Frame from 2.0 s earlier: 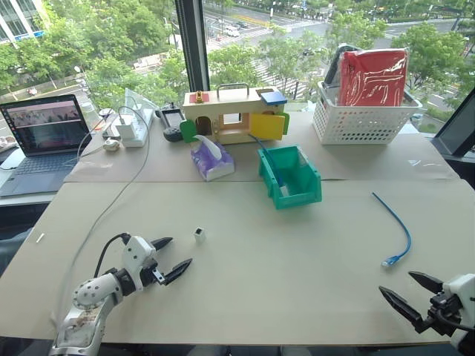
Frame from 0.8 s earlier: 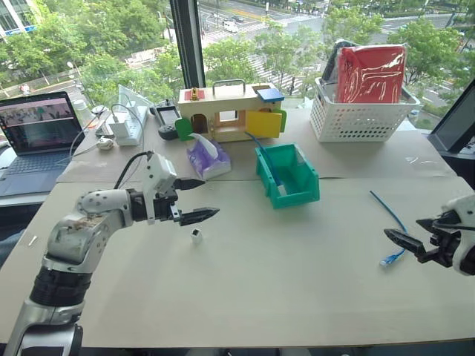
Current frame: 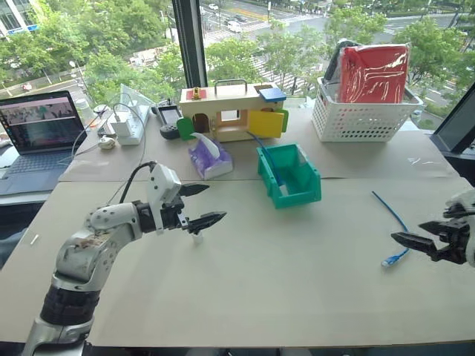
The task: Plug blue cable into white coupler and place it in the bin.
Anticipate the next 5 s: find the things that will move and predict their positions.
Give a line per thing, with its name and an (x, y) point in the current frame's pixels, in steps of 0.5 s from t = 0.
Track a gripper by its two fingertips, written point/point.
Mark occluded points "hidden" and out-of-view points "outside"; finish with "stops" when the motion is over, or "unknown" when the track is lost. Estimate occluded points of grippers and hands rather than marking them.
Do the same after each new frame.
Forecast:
blue ethernet cable: (398, 231) (388, 226) (393, 228) (407, 239) (341, 209) (290, 234) (286, 237) (286, 237) (286, 237) (286, 237) (288, 220)
white coupler: (197, 237) (190, 238) (193, 238) (189, 239) (186, 240) (189, 237) hidden hidden hidden hidden hidden
left gripper: (210, 186)/(227, 213) (215, 181)/(232, 208) (208, 182)/(226, 208) (206, 181)/(225, 208) (195, 187)/(212, 215) (201, 200)/(212, 234) (224, 212)/(231, 248) (248, 232)/(250, 265) (254, 245)/(258, 276) (250, 247)/(252, 254) (252, 234)/(255, 239)
right gripper: (418, 225)/(391, 234) (416, 220)/(407, 248) (393, 237)/(390, 264) (381, 248)/(379, 252) (321, 221)/(318, 225) (273, 248)/(272, 251) (263, 237)/(264, 260) (277, 187)/(266, 219) (291, 177)/(274, 202) (293, 170)/(275, 195) (292, 163)/(272, 184)

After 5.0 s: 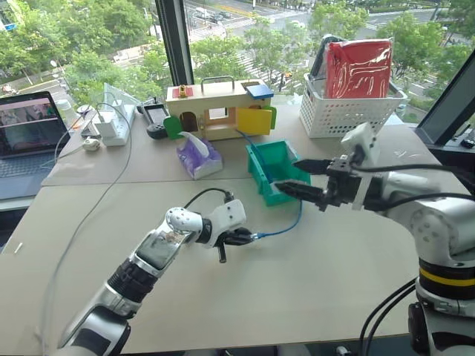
blue ethernet cable: (288, 220) (333, 218) (331, 124) (344, 93) (346, 97) (353, 98) (356, 108) stops
left gripper: (252, 234)/(255, 239) (287, 234)/(289, 241) (296, 156)/(299, 160) (307, 138)/(311, 142) (309, 141)/(313, 146) (313, 142)/(318, 149) (317, 146)/(322, 153) stops
right gripper: (292, 163)/(272, 184) (347, 141)/(330, 165) (355, 126)/(332, 140) (327, 136)/(315, 139) (322, 127)/(315, 130) (321, 125)/(314, 128) (324, 133)/(318, 136) (326, 134)/(320, 137) (325, 133)/(319, 136) (325, 139)/(319, 142) (328, 136)/(322, 139)

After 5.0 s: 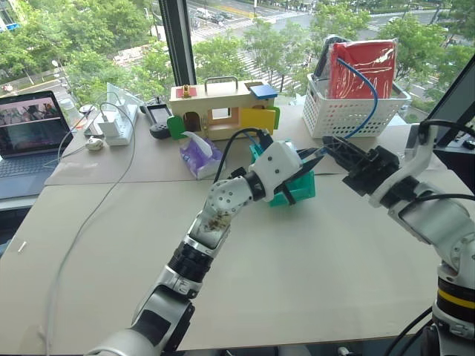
blue ethernet cable: (358, 109) (358, 110) (357, 111) (356, 114) (358, 108) (357, 104) (357, 99) (359, 94) (357, 94) (349, 96) (349, 96)
white coupler: hidden hidden hidden hidden hidden hidden (189, 238) (188, 236) (204, 229) (245, 231) (268, 240)
left gripper: (318, 148)/(324, 155) (318, 149)/(323, 155) (318, 149)/(323, 156) (316, 147)/(323, 157) (299, 145)/(315, 168) (257, 178)/(264, 204) (215, 211)/(213, 239) (199, 228)/(197, 249) (216, 227)/(216, 236) (255, 228)/(258, 237) (274, 236)/(279, 249)
right gripper: (328, 136)/(322, 139) (329, 138)/(324, 141) (331, 140)/(326, 143) (332, 139)/(327, 142) (333, 133)/(328, 136) (333, 130)/(328, 133) (333, 127)/(328, 130) (336, 124)/(331, 127) (335, 125)/(330, 128) (330, 128)/(325, 131) (329, 128)/(324, 131)

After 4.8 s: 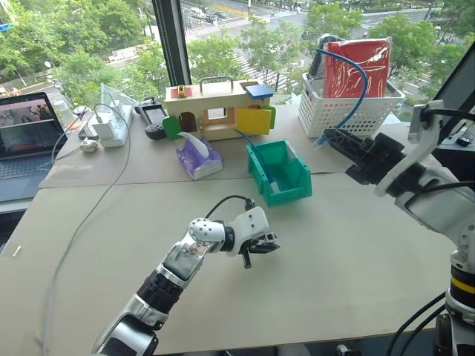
blue ethernet cable: (349, 96) (350, 96) (352, 96) (351, 95) (351, 95) (351, 95) (324, 135) (291, 185) (287, 196) (289, 201) (287, 201)
left gripper: (277, 237)/(280, 246) (269, 234)/(277, 252) (264, 231)/(275, 255) (261, 227)/(274, 251) (267, 237)/(271, 248) stops
right gripper: (329, 128)/(324, 131) (330, 129)/(325, 132) (332, 129)/(326, 132) (331, 127)/(326, 130) (331, 127)/(326, 130) (331, 127)/(326, 130) (311, 164)/(306, 167) (286, 211)/(282, 213) (278, 221)/(274, 223) stops

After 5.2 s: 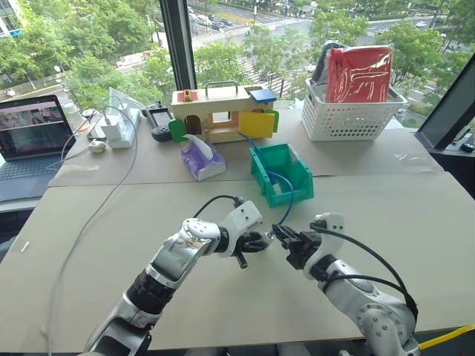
blue ethernet cable: (284, 200) (281, 202) (277, 203) (274, 204) (271, 206) (269, 208) (275, 208) (274, 205) (275, 199) (276, 194) (277, 189)
white coupler: (268, 238) (265, 239) (262, 239) (260, 241) (257, 243) (256, 245) (262, 244) (264, 240) (266, 237) (267, 233) (268, 230)
left gripper: (264, 235)/(269, 245) (262, 236)/(266, 245) (259, 236)/(264, 245) (257, 238)/(262, 247) (254, 240)/(259, 248) (253, 242)/(258, 251) (259, 242)/(264, 250) (261, 238)/(267, 245) (263, 235)/(268, 242) (264, 231)/(269, 239) (265, 228)/(270, 236)
right gripper: (276, 224)/(272, 226) (273, 225)/(268, 227) (269, 226)/(265, 228) (267, 228)/(262, 230) (264, 230)/(260, 232) (263, 232)/(258, 234) (268, 231)/(263, 233) (269, 227)/(264, 229) (271, 226)/(261, 228) (274, 225)/(257, 227) (276, 225)/(255, 226)

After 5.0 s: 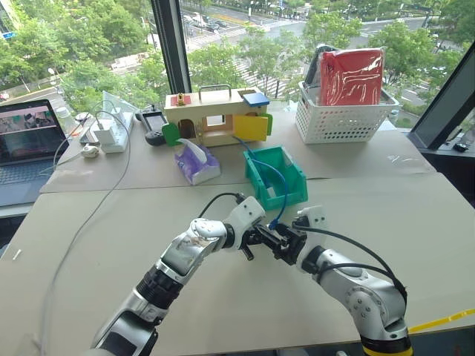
blue ethernet cable: (277, 189) (276, 182) (275, 174) (281, 177) (279, 185) (281, 196) (281, 196) (282, 196) (280, 196) (276, 197) (273, 197)
white coupler: (268, 230) (267, 223) (267, 215) (273, 220) (271, 226) (272, 235) (272, 235) (272, 235) (271, 235) (268, 236) (266, 237)
left gripper: (265, 228)/(270, 236) (265, 221)/(270, 228) (265, 212)/(270, 220) (270, 217)/(276, 225) (269, 223)/(275, 231) (269, 232)/(276, 240) (269, 232)/(276, 240) (269, 232)/(276, 241) (268, 232)/(275, 241) (265, 233)/(272, 241) (263, 234)/(269, 242)
right gripper: (276, 225)/(255, 226) (277, 228)/(262, 230) (279, 231)/(273, 232) (284, 220)/(278, 222) (280, 224)/(274, 225) (287, 228)/(278, 232) (283, 225)/(269, 228) (284, 221)/(269, 222) (280, 221)/(273, 221) (276, 221)/(270, 222) (273, 222)/(267, 222)

